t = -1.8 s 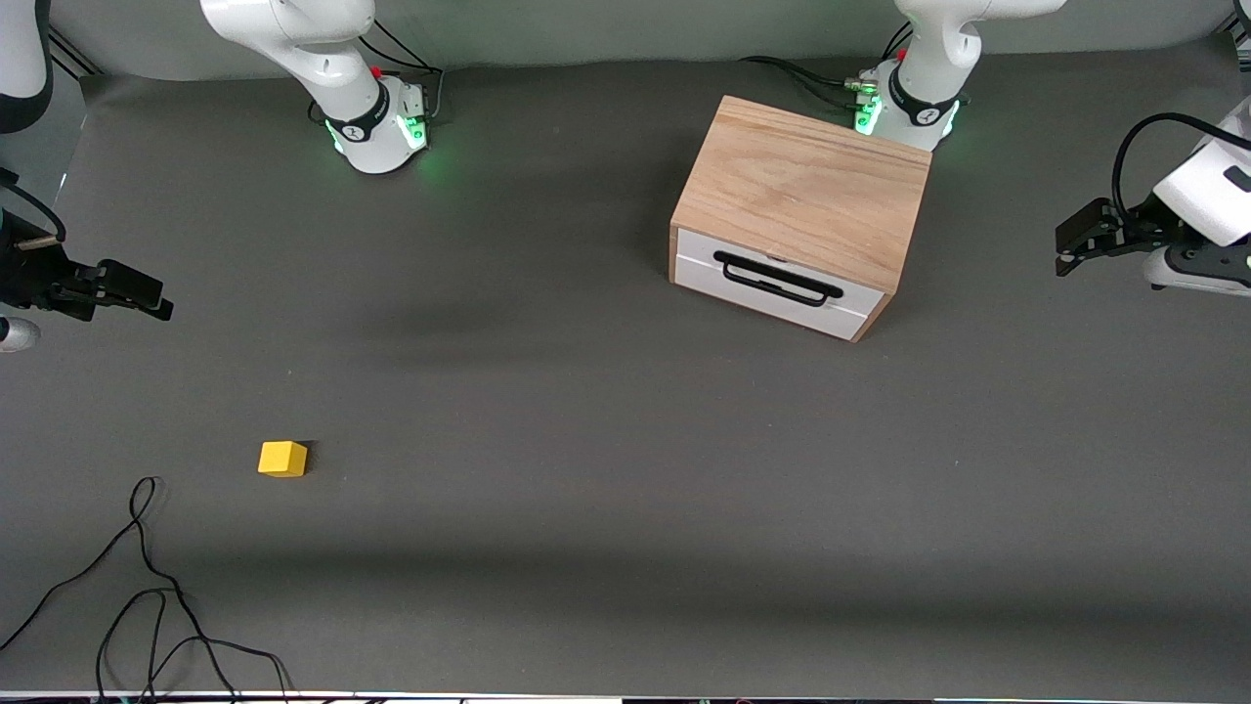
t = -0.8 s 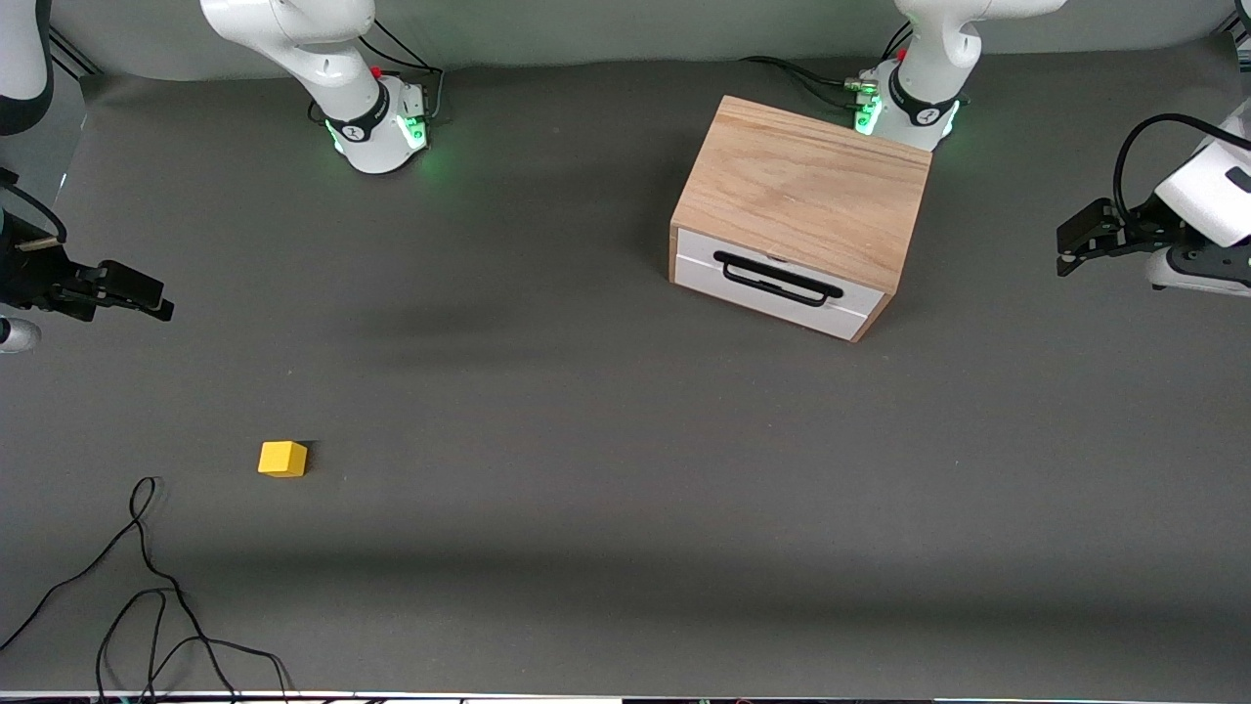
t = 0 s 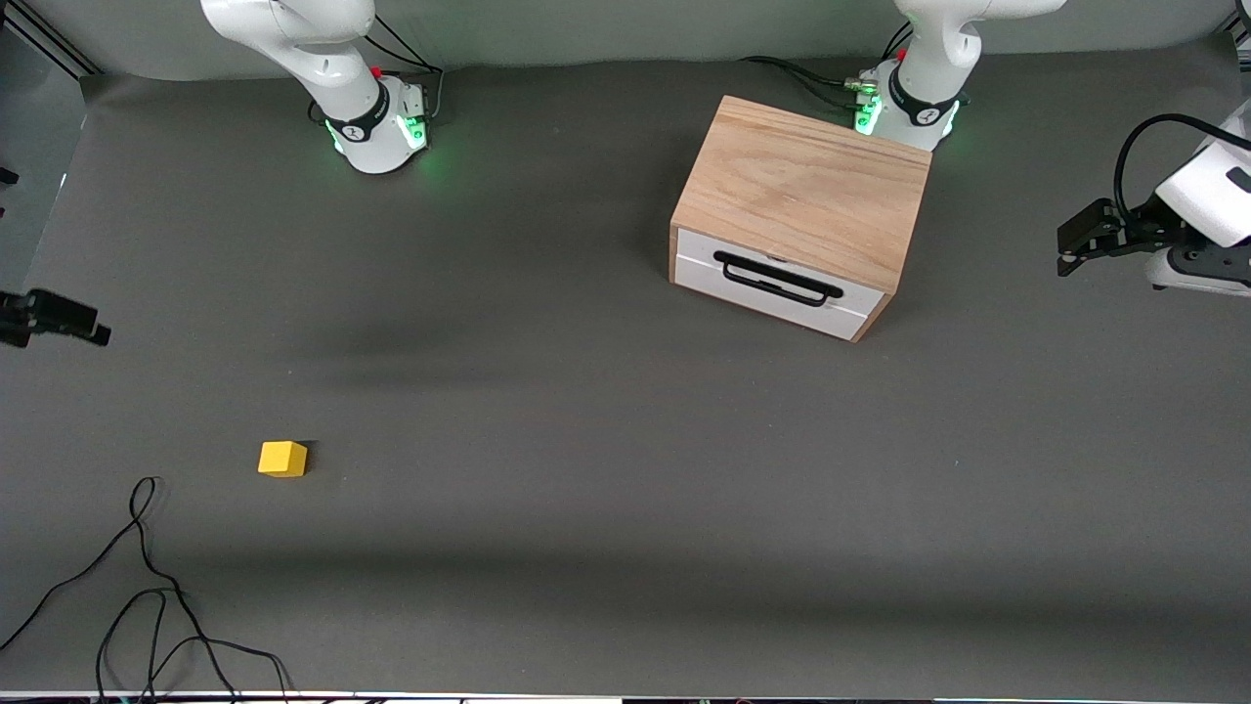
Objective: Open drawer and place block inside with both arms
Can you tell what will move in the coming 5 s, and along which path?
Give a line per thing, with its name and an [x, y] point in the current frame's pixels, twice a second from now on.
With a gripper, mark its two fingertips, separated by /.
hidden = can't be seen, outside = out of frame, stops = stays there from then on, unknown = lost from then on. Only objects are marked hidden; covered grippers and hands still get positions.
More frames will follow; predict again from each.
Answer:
yellow block: [281, 458] [281, 458] [281, 458] [281, 458] [281, 458] [281, 458] [280, 458] [278, 458] [269, 455] [240, 439] [166, 385]
robot's left gripper: [1064, 270]/[1152, 281] [1065, 270]/[1153, 281] [1065, 270]/[1153, 281] [1065, 270]/[1153, 281] [1064, 270]/[1152, 281] [1064, 269]/[1152, 281] [1064, 269]/[1152, 281] [1062, 269]/[1150, 281] [988, 277]/[1071, 277] [859, 301]/[926, 277] [767, 319]/[812, 276]
robot's right gripper: [31, 341]/[105, 340] [78, 397]/[147, 395] [161, 442]/[218, 442] [207, 439]/[257, 442] [228, 445]/[277, 449] [249, 450]/[297, 454] [249, 454]/[297, 456] [258, 459]/[293, 459] [263, 459]/[291, 459] [230, 449]/[261, 447] [141, 385]/[178, 380]

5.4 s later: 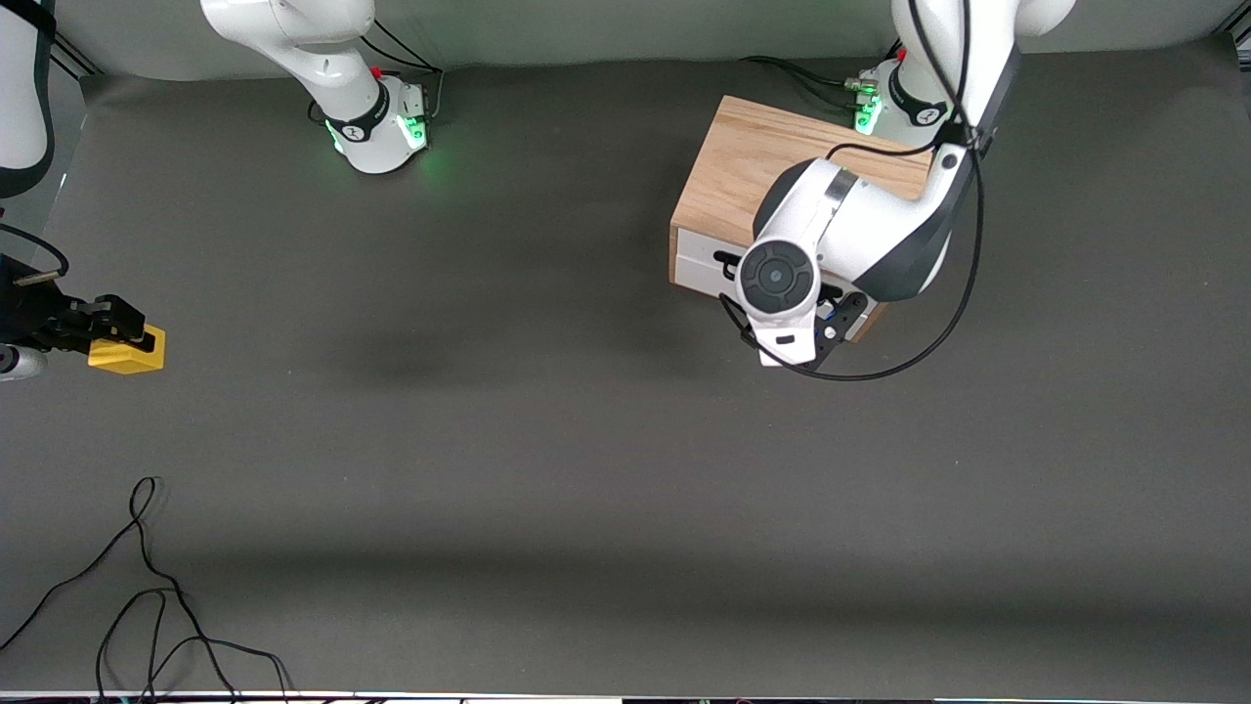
yellow block: [127, 348] [177, 321] [189, 299] [173, 293] [159, 300] [160, 314] [160, 315] [162, 315] [164, 315] [166, 315] [188, 311]
white-fronted drawer with black handle: [778, 274] [778, 274] [778, 274] [777, 276] [774, 281] [769, 296] [765, 303] stops
robot's left gripper: [763, 326]/[799, 280] [757, 325]/[789, 279] [755, 329]/[786, 284] [752, 334]/[782, 290] [744, 350]/[774, 306] [735, 377]/[767, 333] [728, 392]/[761, 348] [728, 394]/[761, 349] [750, 382]/[785, 335] [771, 350]/[810, 299] [866, 297]/[928, 249]
robot's right gripper: [109, 351]/[150, 345] [159, 323]/[199, 319] [173, 298]/[212, 296] [152, 294]/[192, 293] [142, 299]/[182, 299] [143, 315]/[183, 315] [142, 315]/[182, 316] [144, 315]/[184, 315] [145, 315]/[185, 315] [148, 315]/[187, 315] [158, 313]/[198, 313]

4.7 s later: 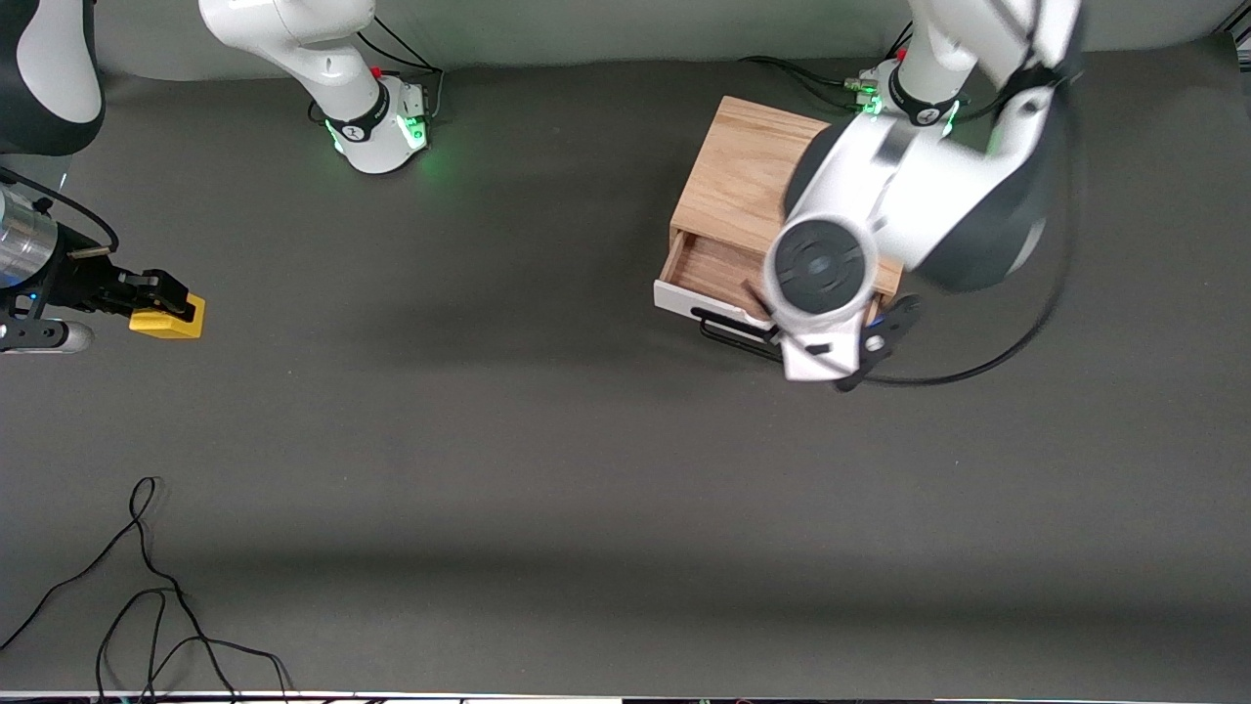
yellow block: [166, 315] [198, 309] [285, 291] [448, 266] [602, 263] [681, 273] [701, 275] stops
robot's left gripper: [790, 331]/[836, 279] [902, 290]/[972, 248] [1004, 328]/[1092, 319] [1030, 328]/[1122, 326] [1036, 326]/[1127, 324] [1038, 300]/[1129, 299] [1030, 273]/[1118, 273] stops
robot's right gripper: [149, 315]/[189, 315] [171, 310]/[211, 311] [244, 296]/[284, 299] [424, 250]/[463, 256] [601, 252]/[637, 265] [680, 257]/[712, 270] [689, 262]/[720, 275] [691, 267]/[720, 280] [689, 271]/[723, 286] [683, 256]/[736, 279] [600, 232]/[660, 261]

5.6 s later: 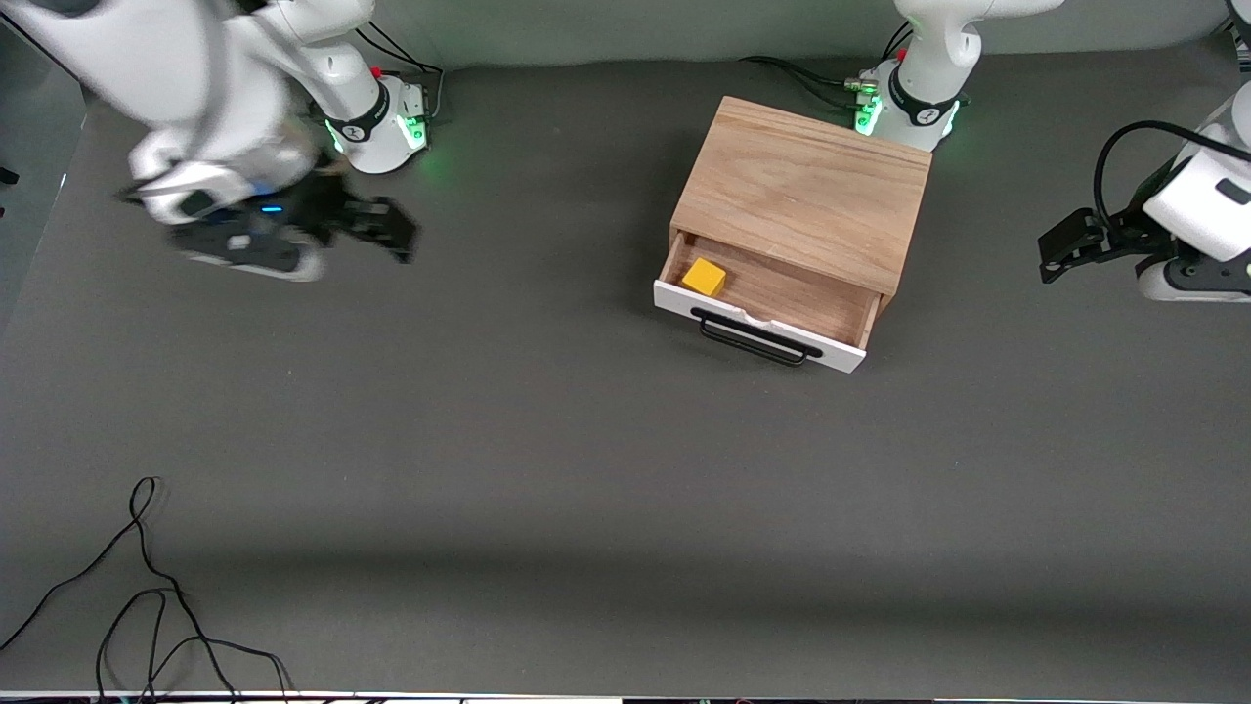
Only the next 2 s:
robot's right gripper: [331, 242]/[403, 256] [150, 278]/[225, 279] [78, 288]/[152, 289] [69, 301]/[141, 302] [74, 301]/[147, 302]

